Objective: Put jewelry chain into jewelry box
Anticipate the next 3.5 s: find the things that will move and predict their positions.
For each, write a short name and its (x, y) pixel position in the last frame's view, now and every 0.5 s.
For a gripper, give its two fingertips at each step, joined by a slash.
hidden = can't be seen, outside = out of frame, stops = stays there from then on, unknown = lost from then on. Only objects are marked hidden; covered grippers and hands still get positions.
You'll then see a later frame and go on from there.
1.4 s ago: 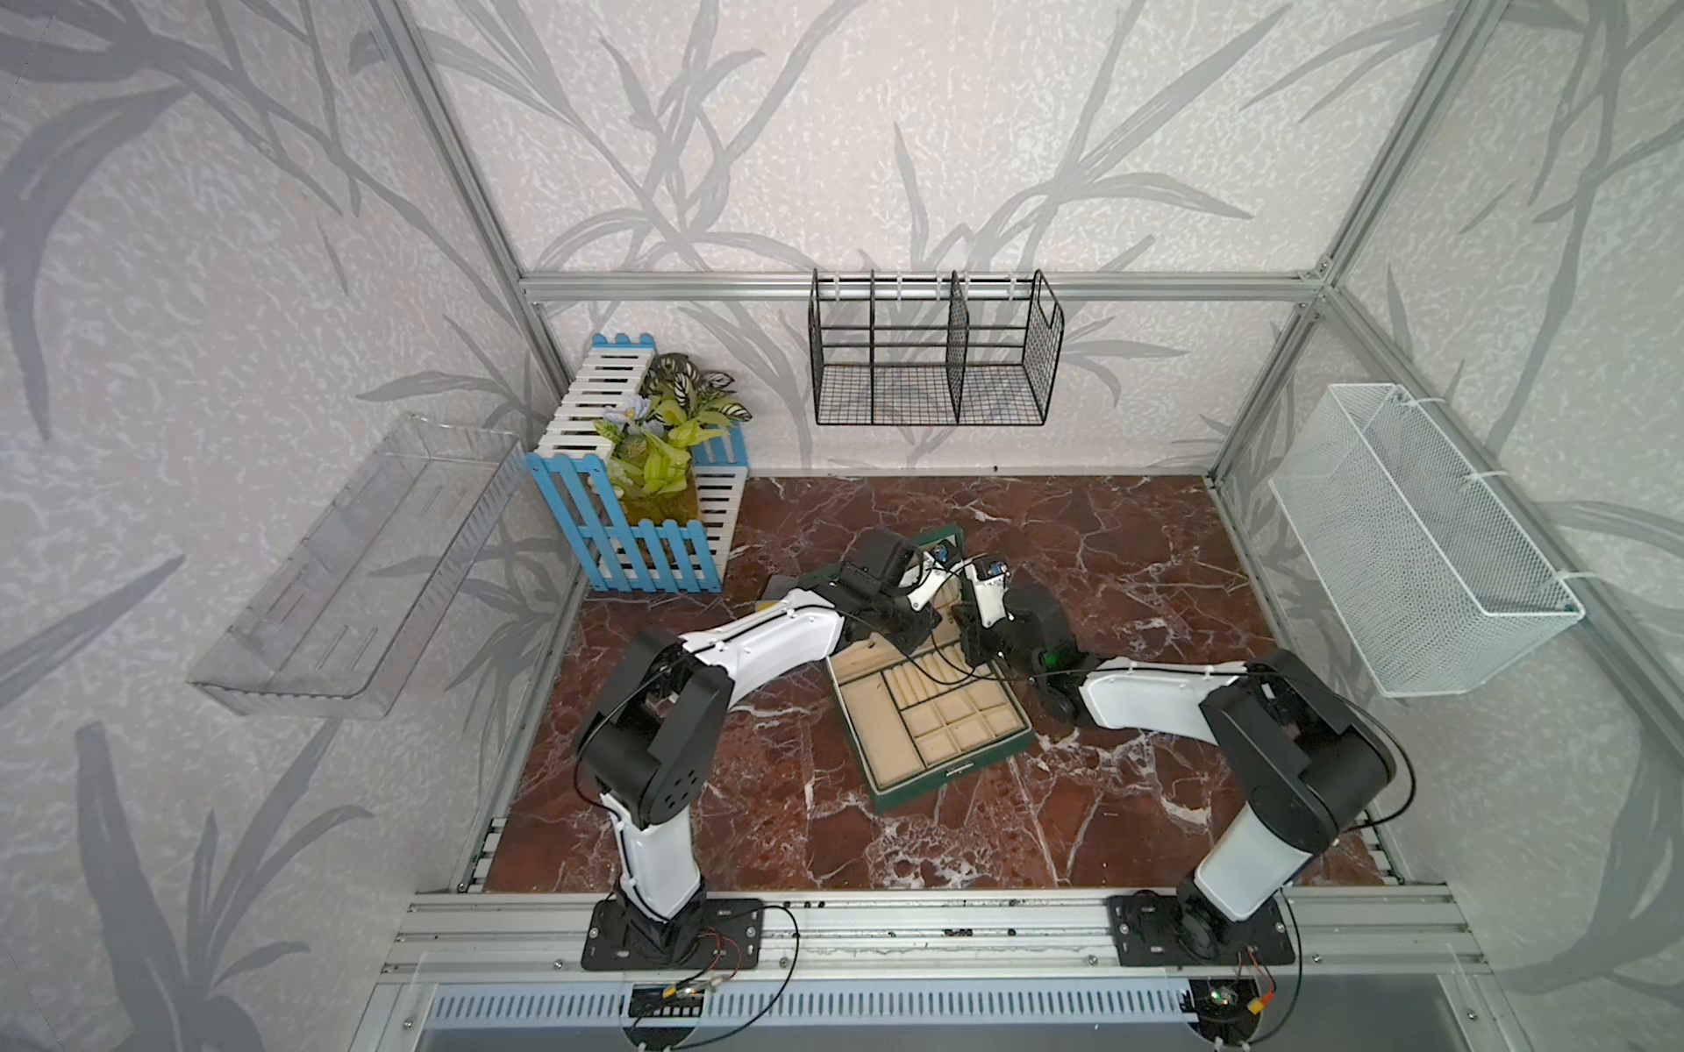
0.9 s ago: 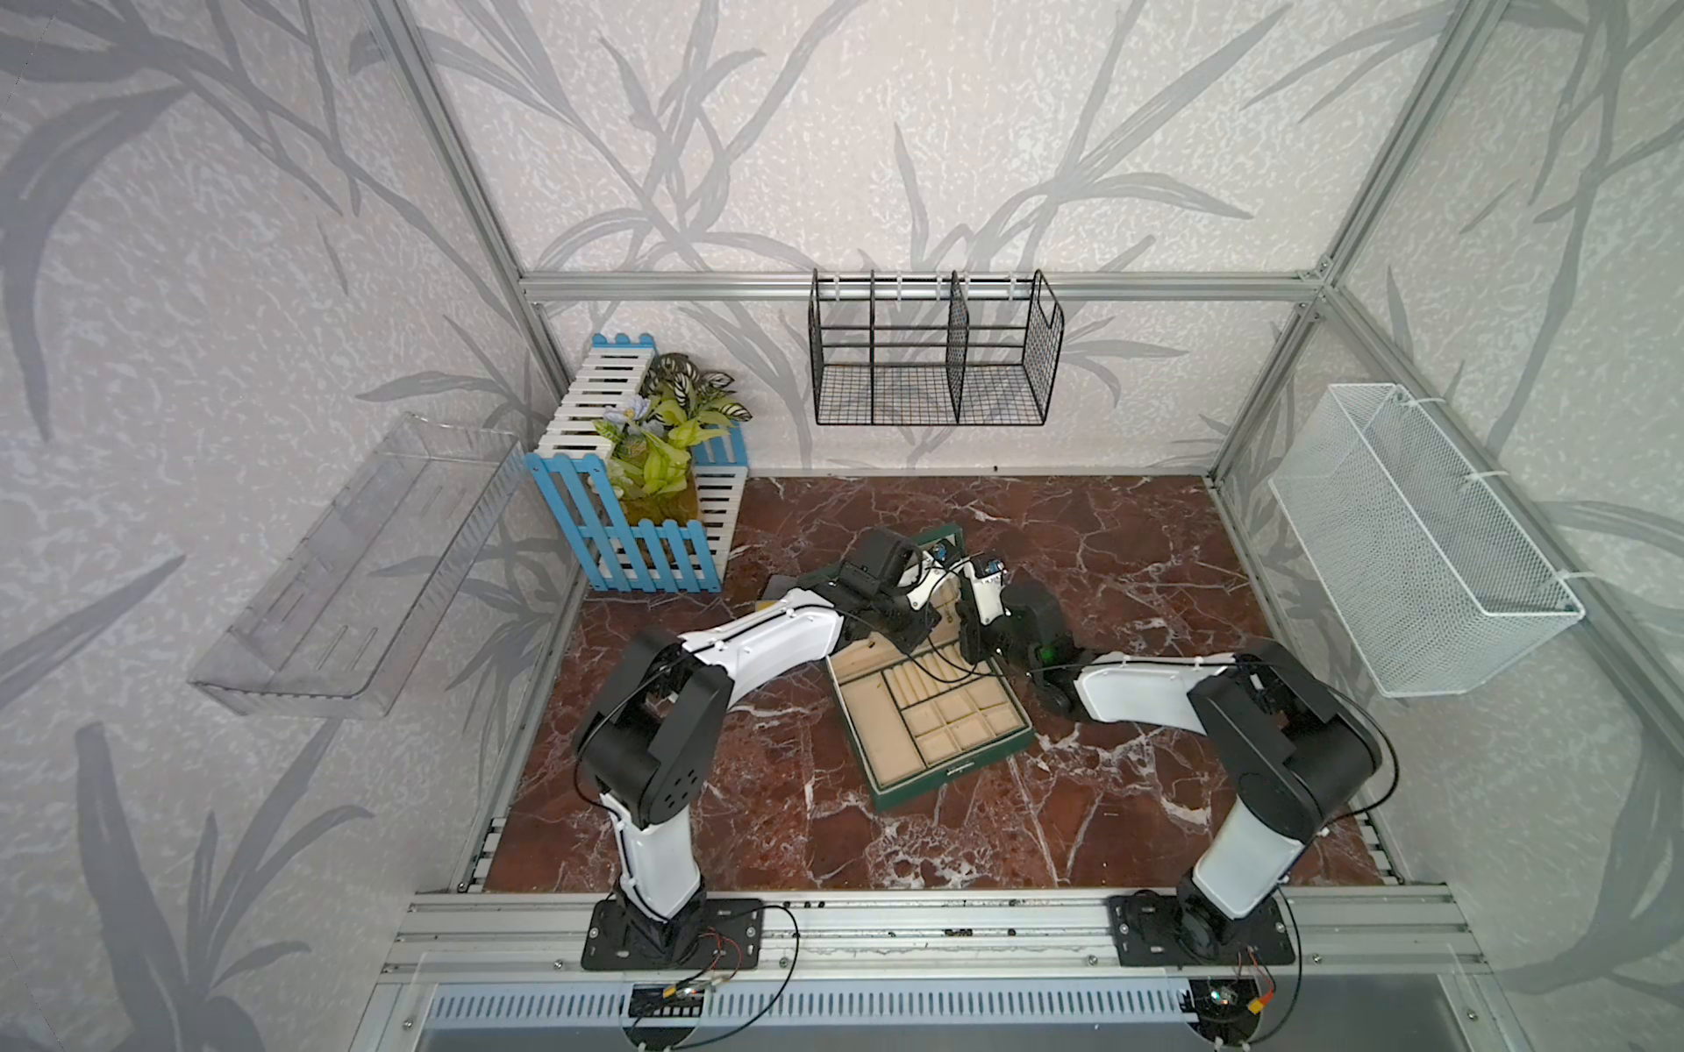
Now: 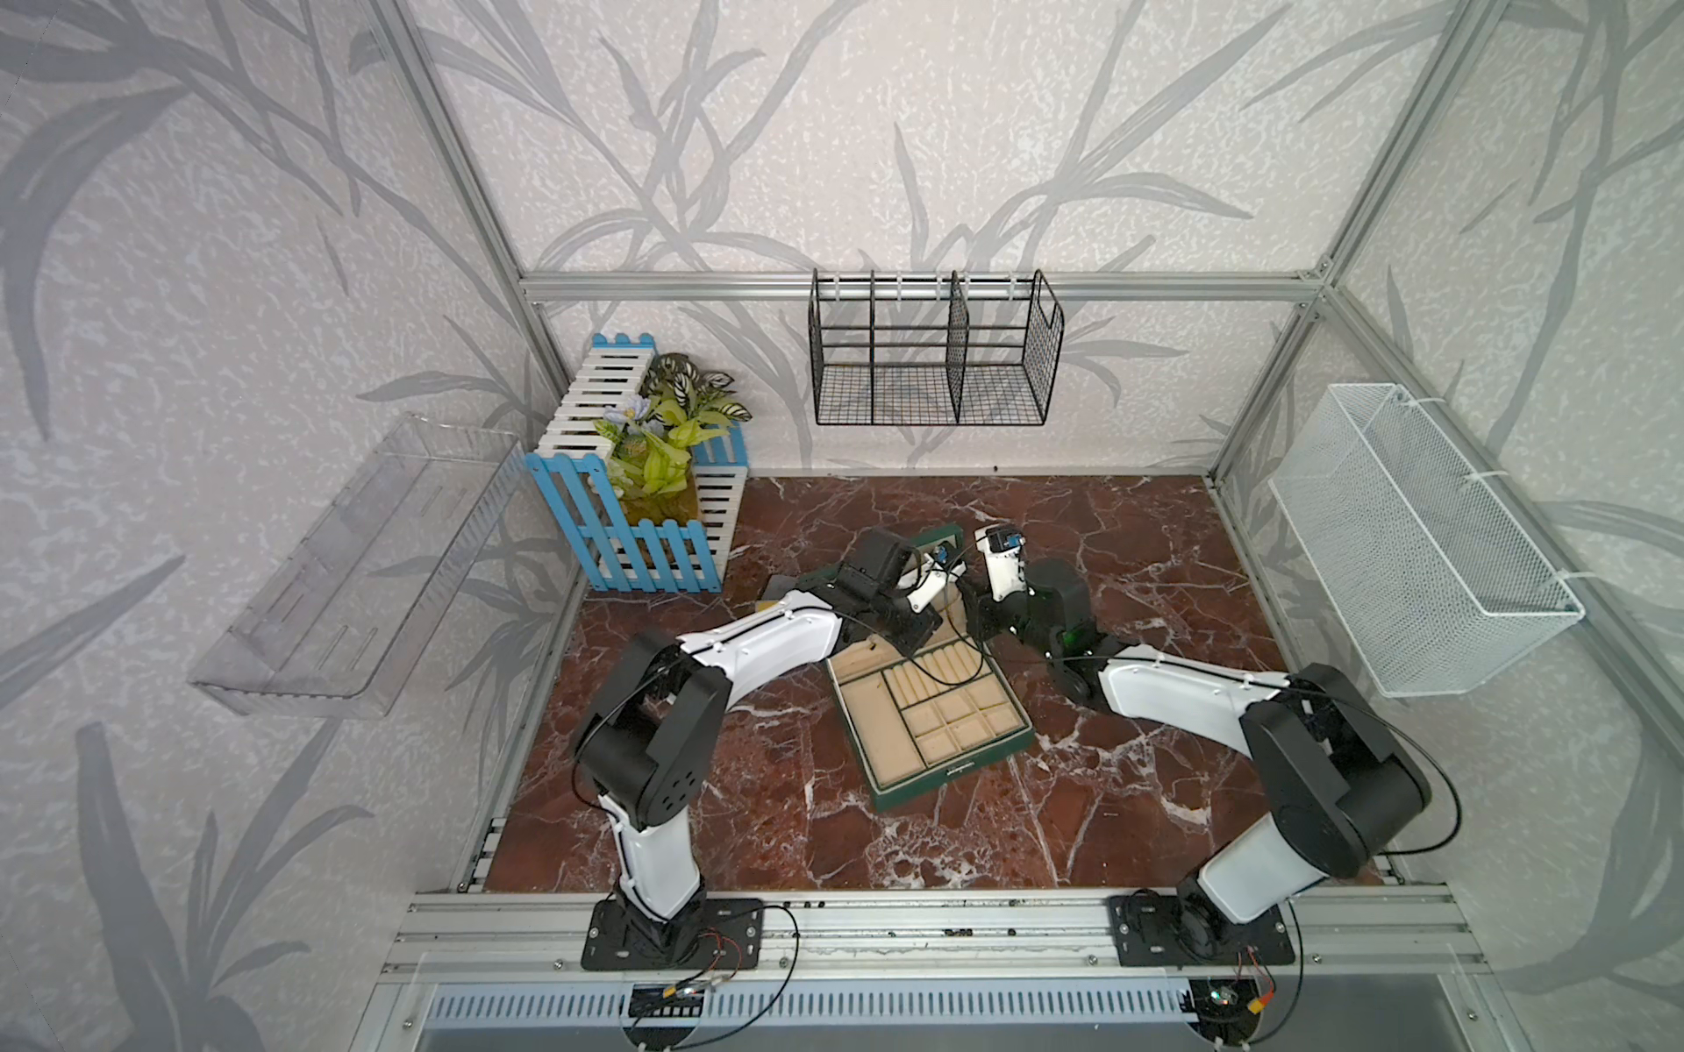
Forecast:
left gripper: (929, 629)/(918, 615) (929, 629)/(918, 615) (934, 620)/(923, 608) (937, 617)/(923, 609) (864, 644)/(849, 632) (754, 662)/(742, 642) (741, 656)/(732, 638) (747, 650)/(739, 631)
right gripper: (968, 621)/(960, 586) (963, 622)/(955, 590) (970, 628)/(964, 597) (1007, 653)/(1001, 621) (1083, 676)/(1078, 639) (1133, 665)/(1137, 630) (1109, 655)/(1114, 625) (1100, 647)/(1103, 621)

